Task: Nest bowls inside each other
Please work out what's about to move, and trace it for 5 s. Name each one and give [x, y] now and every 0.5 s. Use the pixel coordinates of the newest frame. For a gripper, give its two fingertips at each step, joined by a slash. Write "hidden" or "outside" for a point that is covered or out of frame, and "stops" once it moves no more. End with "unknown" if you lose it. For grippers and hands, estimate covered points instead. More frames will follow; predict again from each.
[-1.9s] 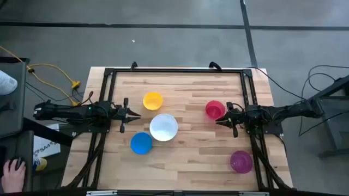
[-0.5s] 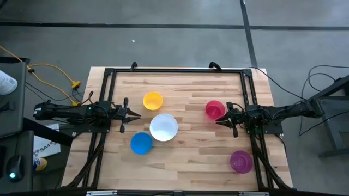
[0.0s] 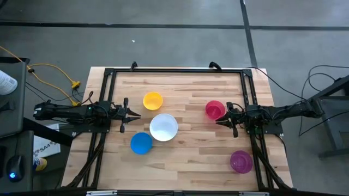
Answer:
robot's left gripper: [141, 117]/[141, 119] [141, 116]/[141, 118] [141, 109]/[141, 111] [139, 101]/[139, 102] [144, 100]/[145, 102] [151, 103]/[151, 104] [149, 103]/[149, 104] [145, 106]/[145, 107] stops

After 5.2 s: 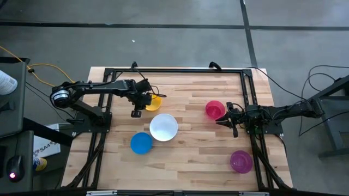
yellow bowl: [152, 101] [152, 101] [149, 101] [146, 101] [147, 101] [148, 99] [151, 96] [155, 94] [157, 93] [159, 104] [160, 116]
robot's left gripper: [147, 107]/[146, 108] [146, 107]/[146, 108] [145, 107]/[145, 108] [146, 108]/[146, 109] [146, 108]/[146, 109] [147, 107]/[147, 107] [150, 103]/[150, 103] [154, 100]/[154, 100] [157, 102]/[157, 102] [158, 114]/[158, 114] [157, 127]/[157, 127]

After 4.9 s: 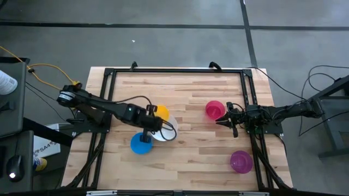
yellow bowl: [159, 114] [164, 121] [165, 123] [164, 125] stops
robot's left gripper: [157, 125]/[157, 125] [162, 131]/[162, 131] [163, 133]/[163, 133] [163, 135]/[163, 135] [163, 136]/[163, 137] [164, 136]/[164, 138] [167, 135]/[166, 137] [162, 129]/[162, 131] [153, 125]/[153, 128] [146, 127]/[146, 130] [141, 131]/[141, 134]

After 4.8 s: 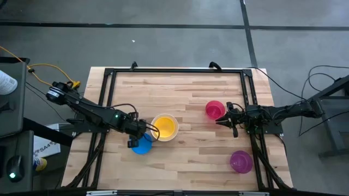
blue bowl: [141, 143] [141, 143] [141, 143] [141, 143] [141, 143] [141, 143] [141, 143] [140, 144] [140, 142] [141, 136] [150, 132]
robot's left gripper: [142, 131]/[142, 133] [142, 132]/[142, 134] [142, 132]/[141, 134] [142, 131]/[142, 133] [140, 132]/[141, 135] [140, 133]/[141, 135] [140, 133]/[141, 135] [141, 134]/[141, 134] [139, 132]/[139, 132] [140, 124]/[140, 124] [150, 116]/[150, 116]

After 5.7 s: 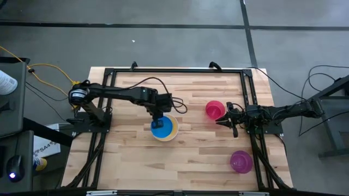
robot's left gripper: [162, 116]/[162, 116] [164, 117]/[164, 117] [166, 118]/[166, 118] [167, 117]/[167, 119] [168, 116]/[168, 118] [167, 108]/[167, 110] [165, 103]/[165, 106] [158, 105]/[158, 107] [149, 106]/[149, 108] [145, 110]/[145, 112] [144, 111]/[144, 113]

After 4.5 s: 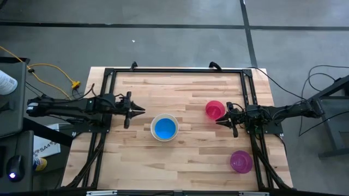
robot's left gripper: [145, 110]/[145, 112] [144, 111]/[144, 113] [142, 112]/[142, 114] [141, 113]/[140, 116] stops

